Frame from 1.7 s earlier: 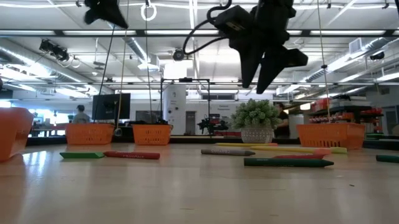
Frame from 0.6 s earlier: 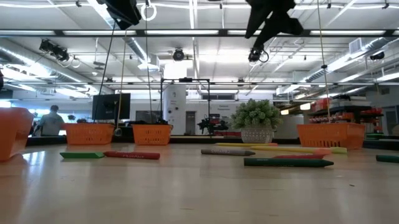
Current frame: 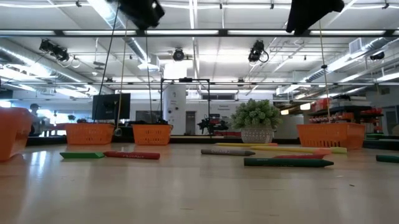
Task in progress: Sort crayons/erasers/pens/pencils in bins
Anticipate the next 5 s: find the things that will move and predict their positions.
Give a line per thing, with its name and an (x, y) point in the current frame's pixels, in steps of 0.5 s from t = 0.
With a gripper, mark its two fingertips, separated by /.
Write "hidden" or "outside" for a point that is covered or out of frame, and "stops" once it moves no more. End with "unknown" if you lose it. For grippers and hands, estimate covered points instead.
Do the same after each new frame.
red crayon: (132, 155) (132, 155) (132, 155) (132, 155) (132, 155) (132, 155) (132, 155) (133, 155) (135, 153) (148, 137) (168, 112)
robot's left gripper: (154, 24)/(148, 17) (132, 95)/(118, 90) (115, 120)/(102, 117) (102, 141)/(89, 140) (121, 140)/(109, 139) (114, 149)/(103, 149) (121, 156)/(112, 157) (119, 157)/(113, 157) (118, 157)/(115, 157) (137, 139)/(136, 138) (157, 113)/(158, 112)

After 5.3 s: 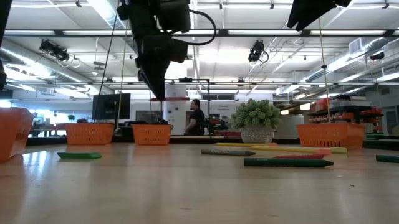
red crayon: (170, 99) (159, 99) hidden hidden hidden hidden hidden hidden hidden hidden hidden
robot's left gripper: (161, 100)/(162, 100) (154, 100)/(156, 100) (157, 109)/(158, 108) (153, 128)/(154, 128) (150, 139)/(152, 139) (149, 141)/(154, 141) (159, 114)/(165, 114) (183, 94)/(185, 93) (223, 69)/(221, 66) (223, 111)/(218, 107) (218, 145)/(211, 144)
robot's right gripper: (290, 28)/(297, 32) (289, 28)/(298, 32) (284, 25)/(293, 28) (286, 26)/(294, 29) (283, 30)/(292, 33) (282, 35)/(291, 36) (283, 36)/(292, 37) outside/(310, 7) outside outside outside

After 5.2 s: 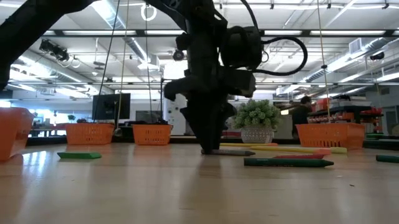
gray crayon: (228, 152) (228, 152) (226, 152) (222, 147) (232, 145) (259, 150) (272, 149) stops
robot's left gripper: (214, 153)/(207, 152) (213, 156)/(209, 156) (210, 155)/(207, 155) (192, 134)/(192, 134) (181, 114)/(180, 114) (188, 104)/(188, 103) (174, 99)/(174, 99) (164, 70)/(164, 70) (158, 35)/(158, 35) (150, 23)/(150, 22) (155, 21)/(155, 21)
robot's right gripper: outside outside outside outside outside outside outside/(322, 0) (268, 35)/(281, 42) (243, 105)/(257, 107) (260, 133)/(273, 132) (276, 137)/(290, 137)

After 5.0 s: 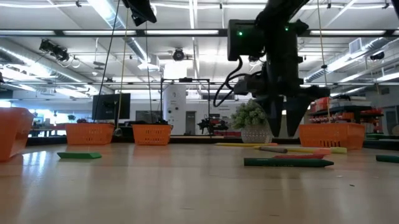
gray crayon: (272, 149) (272, 149) (272, 149) (273, 149) (273, 149) (268, 149) (262, 149) stops
robot's right gripper: (276, 137)/(290, 137) (267, 141)/(281, 143) (269, 150)/(283, 151) (271, 150)/(280, 150) (279, 154)/(285, 154) (279, 154)/(285, 155) (265, 147)/(269, 147) (263, 139)/(267, 140) (263, 140)/(274, 141) (246, 127)/(255, 129) (192, 76)/(200, 82)

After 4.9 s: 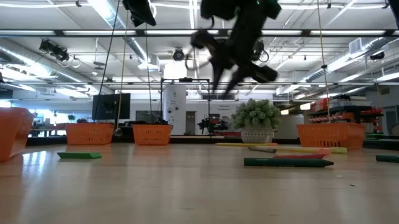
gray crayon: (262, 149) (262, 149) (262, 149) (262, 149) (262, 149) (262, 149) (262, 149) (261, 149) (259, 148) (243, 100) (236, 50)
robot's left gripper: (155, 25)/(155, 24) (151, 28)/(151, 28) (146, 31)/(146, 30) (144, 31)/(144, 31) (144, 31)/(144, 31) (144, 31)/(144, 31) (145, 31)/(144, 31) (145, 31)/(144, 31) (145, 31)/(145, 30) (148, 31)/(148, 30) outside
robot's right gripper: (212, 94)/(221, 99) (155, 79)/(162, 85) (237, 117)/(245, 116) (249, 139)/(260, 137) (248, 143)/(258, 141) (250, 151)/(260, 149) (253, 157)/(260, 156) (251, 155)/(256, 154) (249, 148)/(251, 148) (237, 99)/(239, 100) (229, 45)/(231, 46)

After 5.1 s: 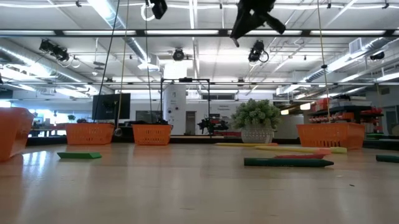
gray crayon: (234, 40) (232, 33) (230, 26) (228, 19) (224, 14) (223, 14) (223, 14) (223, 14) (223, 16) (217, 27) (206, 40)
robot's left gripper: outside (195, 12)/(194, 6) (201, 14)/(201, 7) (210, 13)/(212, 4) (218, 26)/(226, 13) (217, 26)/(227, 12) (218, 25)/(226, 13) (221, 25)/(227, 16) (223, 22)/(225, 20) (221, 26)/(222, 25) (185, 64)/(187, 63)
robot's right gripper: (232, 38)/(234, 40) (241, 14)/(242, 15) (233, 20)/(234, 21) (229, 17)/(230, 18) (225, 12)/(226, 14) (224, 12)/(226, 14) (224, 12)/(225, 14) (224, 13)/(225, 14) (224, 13)/(225, 14) (224, 16)/(228, 21) (225, 21)/(233, 30)

